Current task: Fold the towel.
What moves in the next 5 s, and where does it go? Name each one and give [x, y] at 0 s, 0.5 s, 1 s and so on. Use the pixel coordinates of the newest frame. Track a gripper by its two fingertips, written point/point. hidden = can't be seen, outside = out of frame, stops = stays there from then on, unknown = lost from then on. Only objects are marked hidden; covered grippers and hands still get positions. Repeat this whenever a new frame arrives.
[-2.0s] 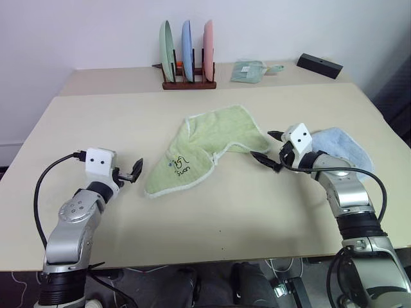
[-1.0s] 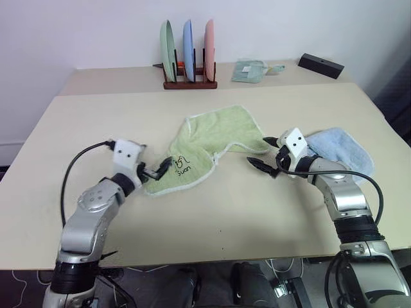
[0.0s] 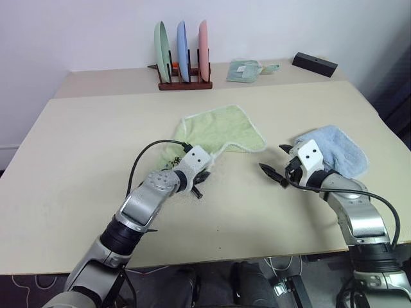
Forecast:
green towel: [201, 145] [203, 143] [195, 149] [195, 149] [198, 149] [222, 169] [226, 172] [226, 173] [219, 153] [193, 87] [202, 157]
left gripper: [210, 173]/[208, 171] [162, 171]/[159, 168] [116, 169]/[114, 167] [123, 168]/[121, 166] [137, 167]/[136, 166] [144, 166]/[142, 164] [149, 164]/[147, 162] [152, 164]/[150, 162] [139, 138]/[137, 136] [97, 56]/[94, 54] [113, 171]/[110, 169]
right gripper: [259, 164]/[279, 146] [254, 165]/[273, 146] [240, 155]/[256, 133] [234, 145]/[249, 130] [242, 143]/[245, 141] [269, 195]/[272, 191] [271, 177]/[278, 161] [270, 152]/[280, 143] [277, 132]/[280, 128] [295, 67]/[298, 62] [286, 166]/[288, 160]

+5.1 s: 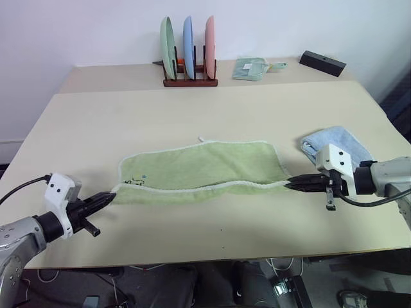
green towel: [204, 171] [199, 168] [195, 164] [195, 163] [194, 162] [194, 163] [208, 163] [211, 164] [205, 165] stops
left gripper: [116, 194]/[114, 193] [113, 176]/[108, 174] [114, 164]/[104, 162] [113, 144]/[91, 141] [167, 156]/[148, 145] [205, 176]/[190, 160] [197, 175]/[181, 162] [190, 170]/[173, 159] [188, 170]/[170, 160] [180, 177]/[161, 169] [171, 190]/[150, 189]
right gripper: [284, 185]/[286, 180] [277, 165]/[280, 157] [264, 148]/[269, 138] [271, 156]/[284, 138] [267, 166]/[275, 160] [266, 160]/[268, 163] [276, 145]/[278, 146] [252, 154]/[255, 151] [229, 156]/[232, 150] [231, 144]/[234, 140] [219, 156]/[228, 143]

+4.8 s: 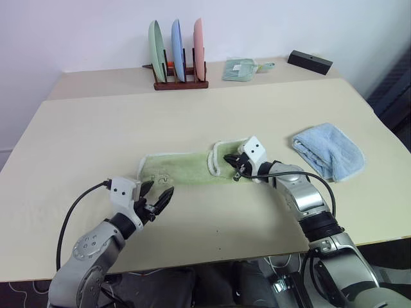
green towel: [205, 164] [206, 164] [204, 163] [189, 161] [188, 158] [195, 162] [194, 164] [193, 165] [191, 166] [196, 166] [202, 167]
left gripper: [173, 187]/[154, 181] [168, 189]/[149, 191] [162, 165]/[159, 165] [155, 152]/[153, 151] [180, 150]/[177, 146] [209, 178]/[198, 164] [204, 178]/[194, 167] [190, 171]/[185, 165] [178, 165]/[176, 163] [185, 165]/[182, 163] [189, 166]/[187, 164]
right gripper: [223, 157]/[226, 155] [215, 156]/[230, 132] [215, 162]/[229, 138] [221, 164]/[236, 141] [226, 165]/[241, 143] [228, 164]/[244, 142] [219, 165]/[231, 149] [208, 166]/[214, 158] [199, 169]/[202, 163] [208, 171]/[217, 154] [218, 174]/[231, 148]

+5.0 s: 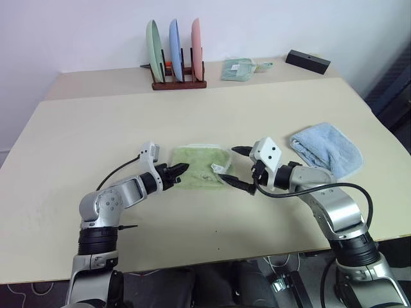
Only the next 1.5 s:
green towel: [202, 167] [107, 163] [68, 166] [69, 167]
left gripper: [189, 166]/[187, 164] [94, 167]/[90, 168] [69, 178]/[65, 181] [82, 191]/[78, 195]

